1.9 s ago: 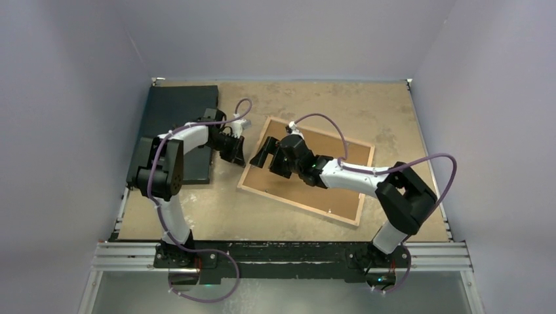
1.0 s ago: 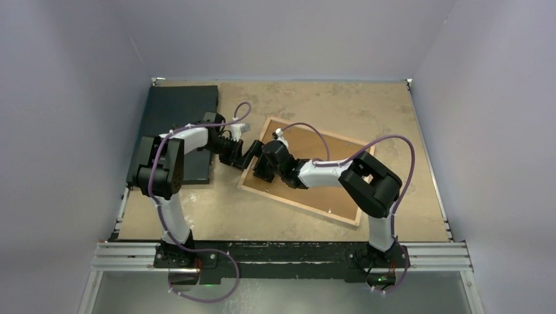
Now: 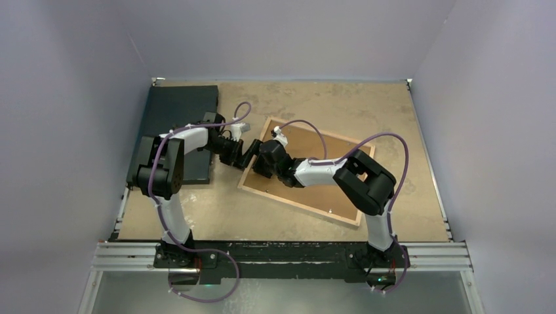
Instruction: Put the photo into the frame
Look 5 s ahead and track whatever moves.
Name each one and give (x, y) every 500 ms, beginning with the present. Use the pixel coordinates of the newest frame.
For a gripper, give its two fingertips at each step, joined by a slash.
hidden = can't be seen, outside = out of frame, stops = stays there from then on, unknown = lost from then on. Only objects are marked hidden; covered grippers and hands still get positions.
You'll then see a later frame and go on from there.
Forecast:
robot's right gripper: (239, 160)/(254, 167) (238, 159)/(253, 165) (241, 158)/(257, 164) (320, 125)/(337, 140) (275, 163)/(294, 170) (247, 162)/(262, 168) (242, 161)/(255, 167) (242, 161)/(252, 166) (242, 161)/(252, 167) (239, 159)/(255, 165) (324, 117)/(341, 133)

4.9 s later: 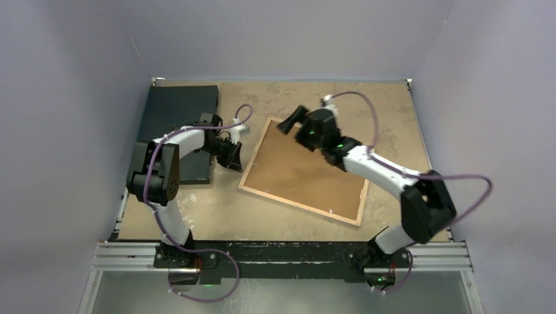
wooden picture frame: (310, 168) (310, 168) (312, 165) (307, 160) (300, 157) (299, 156) (300, 157) (308, 162) stops
robot's left gripper: (242, 170)/(243, 171) (243, 178)/(243, 179) (248, 186)/(248, 187) (273, 214)/(273, 214) (277, 189)/(277, 190) (237, 144)/(237, 144) (239, 161)/(240, 162) (252, 177)/(252, 177) (248, 170)/(249, 171) (251, 178)/(252, 179) (251, 179)/(252, 179)
robot's right gripper: (281, 126)/(298, 137) (366, 143)/(381, 161) (354, 135)/(369, 151) (310, 102)/(327, 113) (299, 97)/(318, 106) (312, 122)/(330, 133) (314, 156)/(332, 169) (312, 158)/(330, 171) (266, 174)/(283, 184) (258, 170)/(271, 181) (254, 167)/(267, 178)

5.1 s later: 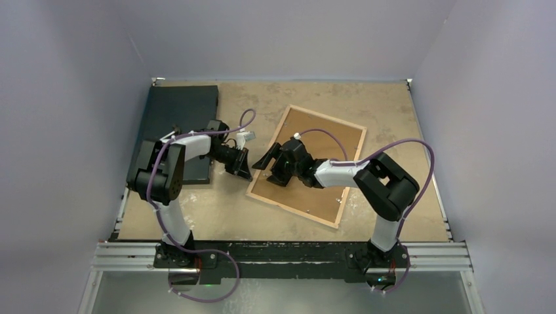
robot's left gripper: (252, 179)/(252, 179) (252, 179)/(252, 179) (252, 179)/(253, 179) (252, 179)/(253, 179) (252, 179)/(253, 179) (252, 179)/(252, 179) (247, 171)/(248, 171) (254, 183)/(254, 184) (268, 199)/(268, 200) (257, 175)/(257, 176) (244, 143)/(245, 143)
robot's right gripper: (254, 166)/(267, 178) (253, 164)/(267, 175) (254, 163)/(268, 173) (252, 162)/(265, 172) (251, 162)/(263, 171) (256, 154)/(270, 165) (348, 117)/(361, 135) (359, 137)/(372, 155) (328, 118)/(343, 132) (330, 109)/(346, 124) (279, 130)/(297, 136)

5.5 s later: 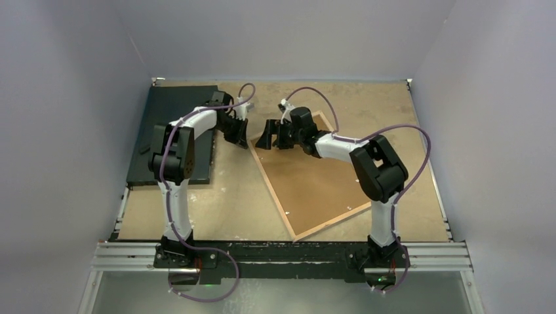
robot's left gripper: (247, 147)/(248, 147) (247, 147)/(248, 147) (247, 147)/(248, 148) (247, 147)/(248, 148) (247, 147)/(248, 148) (247, 147)/(248, 148) (247, 147)/(248, 148) (245, 140)/(247, 140) (255, 128)/(257, 129) (259, 133)/(259, 133) (250, 140)/(250, 140)
robot's right gripper: (256, 145)/(271, 145) (249, 156)/(262, 151) (248, 156)/(260, 151) (248, 158)/(259, 153) (250, 159)/(258, 155) (250, 160)/(257, 157) (251, 161)/(258, 158) (257, 142)/(272, 140) (276, 140)/(291, 142) (278, 148)/(292, 153) (279, 150)/(292, 156)

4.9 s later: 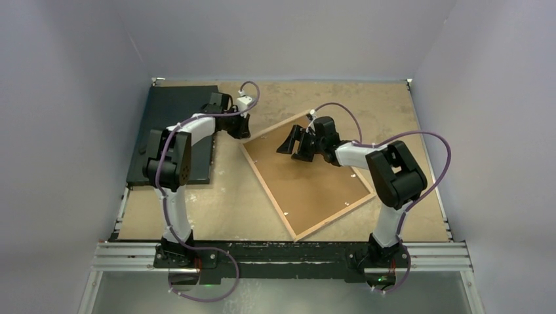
robot's left gripper: (251, 139)/(251, 140) (240, 146)/(241, 146) (241, 143)/(244, 144) (245, 153)/(246, 153) (245, 159)/(245, 159) (246, 181)/(247, 181) (241, 175)/(242, 175) (243, 172)/(245, 173) (244, 177)/(245, 178) stops
robot's right gripper: (278, 150)/(292, 156) (312, 146)/(331, 156) (334, 197)/(354, 212) (332, 201)/(352, 217) (340, 182)/(358, 198) (352, 155)/(372, 170) (340, 168)/(360, 182) (281, 160)/(299, 170) (252, 167)/(267, 174) (246, 172)/(258, 177) (244, 170)/(254, 175)

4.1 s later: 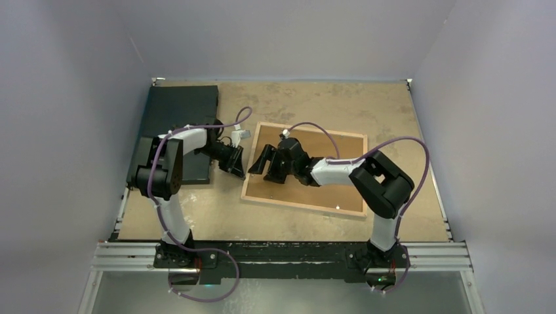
robot's right gripper: (250, 171)/(264, 177) (246, 171)/(257, 177) (244, 170)/(254, 175) (244, 170)/(253, 175) (243, 170)/(251, 174) (244, 167)/(257, 172) (253, 173)/(265, 172) (243, 177)/(254, 178) stops

